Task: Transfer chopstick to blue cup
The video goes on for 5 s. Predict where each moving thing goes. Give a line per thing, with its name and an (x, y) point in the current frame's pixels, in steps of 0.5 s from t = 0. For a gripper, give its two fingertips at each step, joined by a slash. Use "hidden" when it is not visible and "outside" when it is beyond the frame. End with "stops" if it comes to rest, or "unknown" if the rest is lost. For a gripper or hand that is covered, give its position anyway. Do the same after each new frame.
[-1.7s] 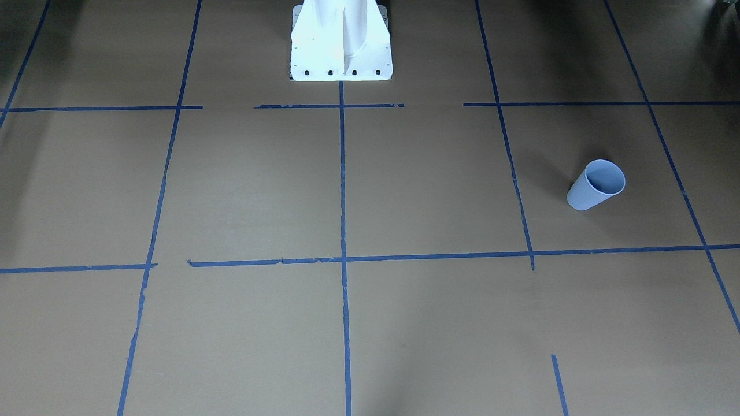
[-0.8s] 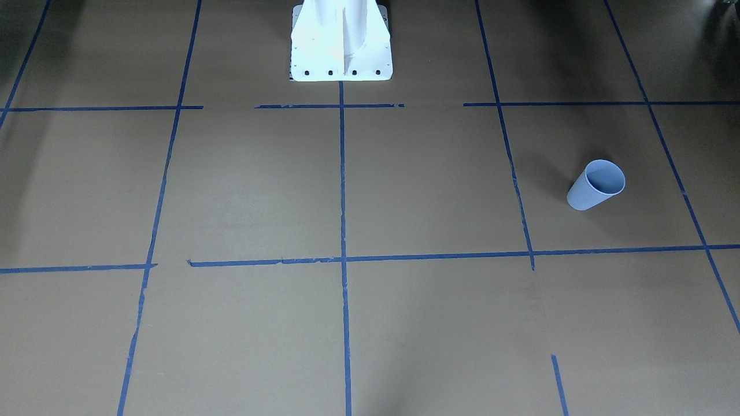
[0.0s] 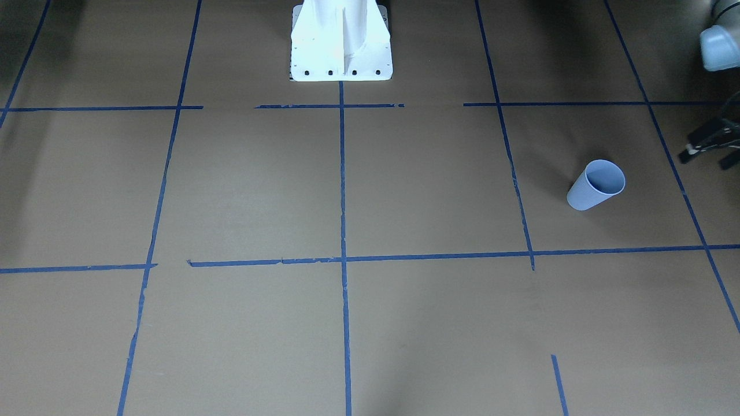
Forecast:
blue cup: (595, 185) (595, 185) (595, 185) (595, 185) (593, 183) (561, 168) (509, 163) (426, 174) (358, 184) (353, 188) (347, 191)
robot's left gripper: (720, 167)/(682, 161) (654, 175)/(618, 171) (633, 181)/(597, 178) (635, 185)/(599, 183) (620, 185)/(598, 184) (595, 172)/(593, 172) (513, 148)/(511, 149) (401, 164)/(399, 164) (375, 180)/(373, 180) (361, 187)/(359, 187) (365, 186)/(354, 188)

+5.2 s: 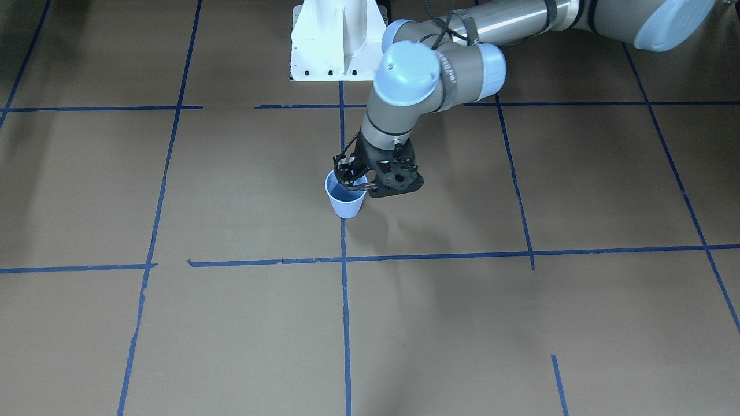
robot's left gripper: (376, 182)/(351, 186) (432, 148)/(385, 154) (469, 146)/(419, 152) (477, 144)/(428, 150) stops

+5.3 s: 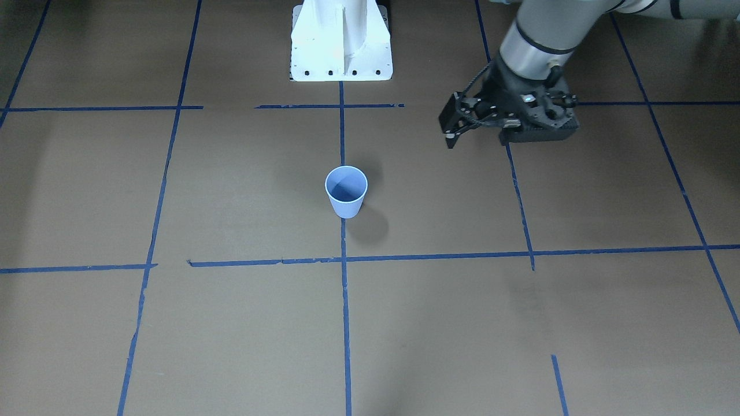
pink chopstick: hidden hidden hidden (212, 166) (279, 168) (352, 169) (355, 181) (358, 196) stops
robot's left gripper: (498, 143)/(450, 146) (587, 161)/(533, 156) (676, 184)/(618, 175) outside/(705, 197) outside/(730, 203) outside/(734, 204) outside/(734, 206) outside/(734, 207) outside/(735, 206) outside outside
robot's right gripper: outside outside (26, 173)/(19, 173) (184, 174)/(178, 174) (311, 163)/(305, 164) (358, 172)/(352, 172) (354, 168)/(348, 169) (365, 142)/(323, 146) (272, 150)/(211, 152) (101, 155)/(33, 164) outside

